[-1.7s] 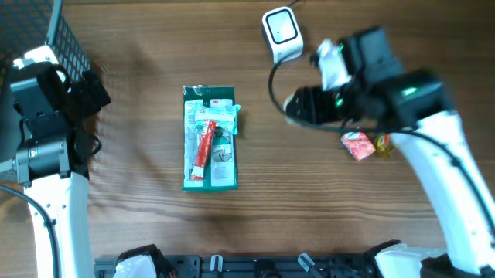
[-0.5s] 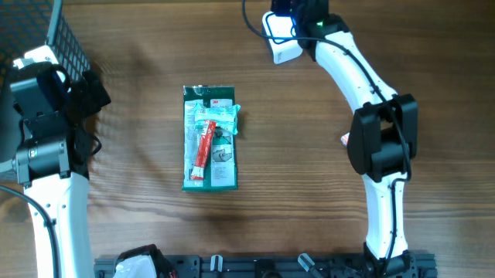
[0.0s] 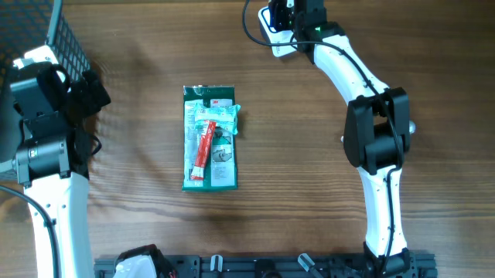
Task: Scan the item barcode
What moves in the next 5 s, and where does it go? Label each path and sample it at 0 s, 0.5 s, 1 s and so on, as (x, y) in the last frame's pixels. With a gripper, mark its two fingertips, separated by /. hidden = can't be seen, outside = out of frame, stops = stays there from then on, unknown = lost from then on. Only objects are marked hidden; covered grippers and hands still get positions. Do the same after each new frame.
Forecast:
green-lidded jar: hidden hidden hidden (333, 118) (332, 134) (331, 148) (331, 152) (334, 154) (337, 155) (347, 159) (356, 163)
robot's right gripper: (271, 7)/(292, 5) (271, 7)/(292, 6) (275, 3)/(296, 2) (321, 79)/(347, 78) (318, 144)/(342, 143) (319, 145)/(353, 144) (290, 122)/(314, 122) (267, 131)/(268, 131) (312, 146)/(312, 146) (336, 151)/(336, 152) (247, 129)/(258, 130)

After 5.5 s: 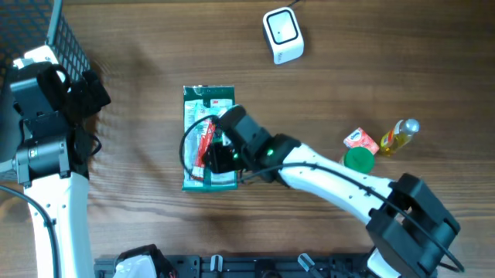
red stick sachet: (203, 150) (203, 150) (203, 150) (203, 150) (203, 150) (203, 150) (203, 150) (202, 153) (204, 154) (213, 153) (224, 151)
robot's right gripper: (203, 159)/(214, 157) (205, 162)/(218, 159) (207, 162)/(222, 159) (198, 168)/(213, 165) (198, 167)/(213, 166) (198, 168)/(213, 167) (195, 166)/(207, 166) (196, 170)/(204, 170) (201, 180)/(201, 180) (228, 168)/(228, 168) (227, 169)/(227, 169)

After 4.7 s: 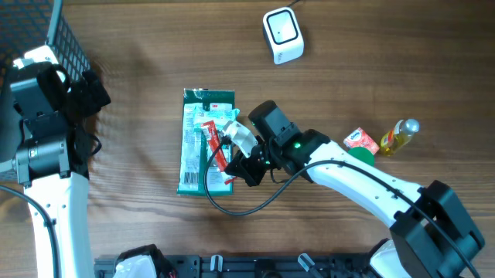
red stick sachet: (218, 152) (227, 150) (227, 149) (228, 149) (233, 152) (233, 153) (234, 154) (234, 154) (244, 150) (242, 149) (272, 93)
robot's right gripper: (227, 171)/(227, 171) (232, 167)/(232, 167) (229, 167)/(241, 160) (229, 169)/(239, 165) (228, 173)/(240, 168) (231, 172)/(243, 168) (238, 177)/(250, 174) (237, 178)/(246, 176) (247, 174)/(247, 174) (255, 171)/(255, 171) (298, 83)/(299, 82)

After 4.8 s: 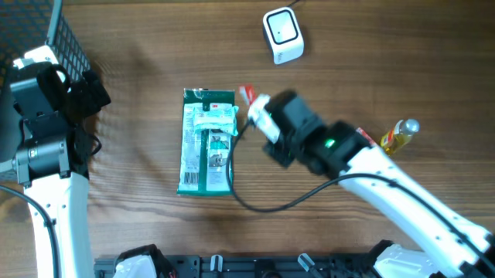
red stick sachet: (259, 112) (291, 65) (303, 29) hidden hidden hidden hidden (296, 13) hidden hidden hidden
robot's right gripper: (274, 128)/(275, 127) (310, 83)/(311, 82) (331, 71)/(332, 70) (320, 24)/(320, 23) (316, 24)/(316, 23) (322, 38)/(322, 37) (318, 45)/(318, 44) (317, 37)/(317, 36) (319, 44)/(319, 43) (317, 50)/(317, 49) (352, 89)/(353, 89)

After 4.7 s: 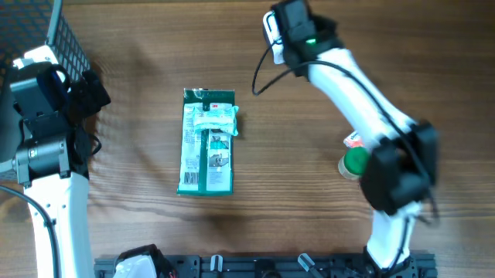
light teal wipes packet: (215, 119) (215, 119) (215, 119) (215, 119) (215, 119) (233, 131) (252, 144) (260, 154) stops
robot's right gripper: (333, 31)/(333, 31) (360, 115)/(361, 115) (356, 141)/(376, 135) (272, 100)/(287, 100) (219, 121)/(239, 118) (247, 103)/(248, 103) (264, 132)/(264, 132) (252, 139)/(260, 138) (250, 153)/(250, 153) (248, 146)/(250, 146) (250, 163)/(250, 163)

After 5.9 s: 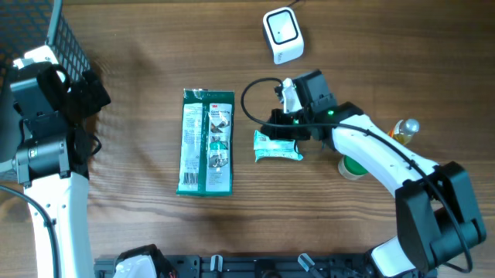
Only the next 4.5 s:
light teal wipes packet: (278, 146) (278, 146) (276, 145) (274, 146) (273, 149) (273, 150) (274, 148) (272, 146) (266, 145) (265, 145)
robot's right gripper: (264, 130)/(264, 130) (275, 137)/(277, 137) (265, 129)/(267, 129) (251, 137)/(254, 137) (259, 155)/(260, 155) (255, 164)/(257, 164) (274, 151)/(284, 152) (292, 141)/(305, 143) (276, 158)/(287, 159) (278, 153)/(287, 157)

